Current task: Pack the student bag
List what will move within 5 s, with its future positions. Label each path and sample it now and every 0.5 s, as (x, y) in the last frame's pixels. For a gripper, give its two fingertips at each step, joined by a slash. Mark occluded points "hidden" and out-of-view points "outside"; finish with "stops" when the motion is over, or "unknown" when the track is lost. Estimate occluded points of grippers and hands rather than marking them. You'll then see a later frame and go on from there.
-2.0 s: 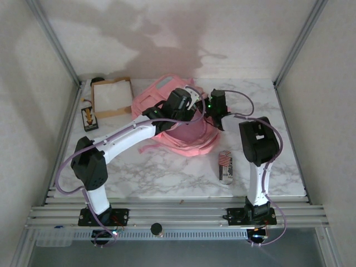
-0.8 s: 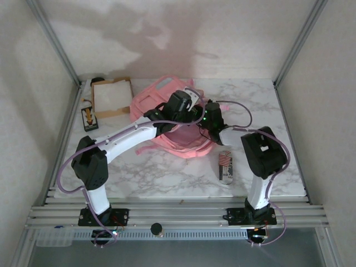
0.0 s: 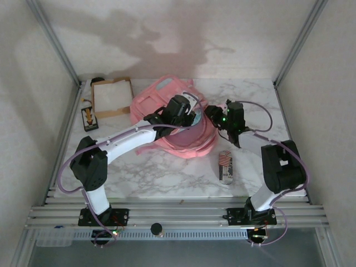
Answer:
pink backpack: (175, 116) (174, 116) (173, 116) (172, 115) (172, 115) (172, 116) (173, 117) (173, 117) (174, 117) (179, 117) (185, 118)
light blue pencil case: (189, 118) (182, 123) hidden hidden (189, 117) (189, 117) hidden hidden hidden hidden hidden
robot's left gripper: (190, 111)/(191, 112) (190, 107)/(191, 107) (191, 107)/(192, 107) (190, 109)/(191, 110) (190, 114)/(191, 114) (191, 119)/(192, 120) (188, 128)/(195, 131) (188, 118)/(200, 121) (196, 120)/(202, 121) (197, 123)/(205, 124) (164, 112)/(175, 110)
robot's right gripper: (205, 110)/(208, 114) (194, 115)/(195, 117) (181, 118)/(182, 120) (190, 118)/(194, 122) (202, 119)/(204, 122) (194, 115)/(194, 115) (206, 119)/(210, 124) (216, 126)/(221, 131) (214, 127)/(215, 127) (221, 123)/(222, 123) (225, 109)/(232, 114)

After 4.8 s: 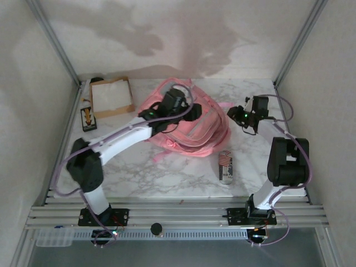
pink backpack: (185, 118) (184, 118) (184, 117) (184, 117) (184, 117) (184, 117) (183, 116) (183, 113) stops
robot's left gripper: (189, 108)/(200, 109) (153, 129)/(163, 125) (150, 128)/(158, 121) (152, 131)/(160, 126) (153, 132)/(161, 127) (153, 132)/(161, 127) (152, 131)/(160, 126) (154, 128)/(161, 123) (148, 121)/(155, 115) (150, 123)/(156, 117) (151, 126)/(158, 120)
robot's right gripper: (228, 113)/(231, 116) (189, 130)/(198, 132) (170, 152)/(178, 153) (172, 145)/(177, 147) (170, 142)/(176, 144) (173, 142)/(177, 143) (176, 141)/(177, 141) (180, 139)/(180, 139) (178, 140)/(181, 140) (167, 139)/(174, 140) (168, 140)/(173, 141)

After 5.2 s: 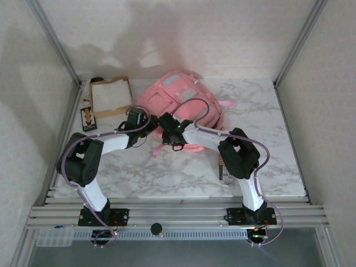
robot's left gripper: (151, 127)/(158, 121) (154, 128)/(160, 122) (162, 125)/(164, 122) (155, 118)/(155, 118) (153, 119)/(154, 118) (153, 119)/(155, 118) (154, 121)/(155, 120) (154, 119)/(154, 119) (152, 118)/(154, 116) (172, 138)/(175, 131) (179, 141)/(180, 136)
robot's right gripper: (170, 140)/(172, 140) (170, 137)/(171, 137) (176, 140)/(177, 140) (202, 137)/(202, 137) (165, 141)/(172, 141) (166, 140)/(173, 140) (167, 142)/(169, 142) (172, 141)/(172, 141) (197, 132)/(198, 132) (192, 137)/(192, 137) (191, 140)/(191, 140)

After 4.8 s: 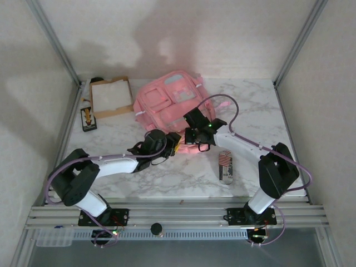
pink backpack: (175, 110) (175, 110) (171, 114) (164, 122) (158, 124) (158, 124) (158, 124) (158, 124) (160, 124) (164, 124) (165, 124)
robot's left gripper: (178, 144)/(181, 137) (184, 138)/(185, 135) (170, 138)/(170, 138) (137, 140)/(137, 139) (124, 141)/(124, 140) (124, 140)/(128, 134) (141, 147)/(145, 140) (143, 148)/(147, 140) (147, 148)/(151, 140) (155, 151)/(158, 144) (154, 156)/(156, 150)
robot's right gripper: (191, 138)/(191, 139) (191, 140)/(192, 140) (200, 135)/(200, 135) (194, 131)/(194, 131) (204, 119)/(204, 119) (183, 133)/(188, 132) (179, 114)/(188, 116) (181, 111)/(184, 112) (187, 110)/(187, 110) (193, 111)/(194, 111) (195, 112)/(195, 112)

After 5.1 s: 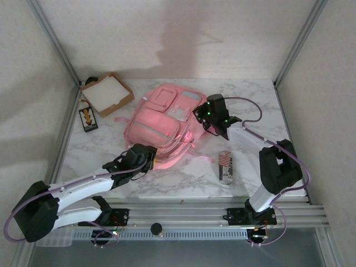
robot's left gripper: (154, 157)/(156, 150) (158, 151)/(159, 146) (152, 142)/(153, 141) (151, 138)/(151, 138) (151, 138)/(151, 137) (150, 138)/(150, 137) (151, 137)/(151, 137) (155, 140)/(155, 140) (155, 141)/(155, 140) (155, 141)/(155, 141) (159, 140)/(164, 133)
robot's right gripper: (195, 112)/(195, 112) (196, 114)/(196, 114) (198, 114)/(199, 116) (183, 126)/(192, 126) (176, 144)/(182, 142) (176, 143)/(178, 143) (195, 129)/(195, 129) (191, 125)/(199, 125) (175, 121)/(184, 123) (179, 125)/(179, 125) (176, 120)/(177, 120)

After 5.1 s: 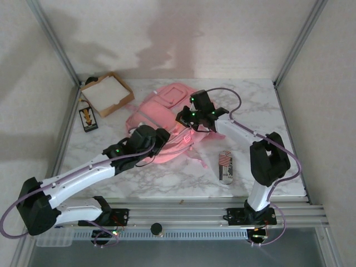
pink backpack: (169, 122) (168, 122) (167, 122) (167, 122) (169, 122) (175, 120) (177, 119) (176, 119) (177, 118) (179, 117) (181, 117)
robot's left gripper: (163, 141)/(168, 134) (172, 137)/(178, 131) (170, 138)/(175, 132) (172, 136)/(172, 136) (161, 140)/(161, 140) (144, 136)/(144, 136) (169, 133)/(174, 132) (167, 136)/(176, 133) (170, 131)/(173, 130) (162, 130)/(163, 130) (149, 137)/(149, 136)
robot's right gripper: (176, 120)/(177, 120) (176, 118)/(176, 119) (175, 119)/(175, 119) (175, 119)/(175, 119) (179, 117)/(179, 117) (187, 114)/(188, 114) (188, 113)/(188, 114) (188, 113)/(188, 114) (189, 112)/(189, 112) (188, 113)/(189, 113) (194, 111)/(195, 111)

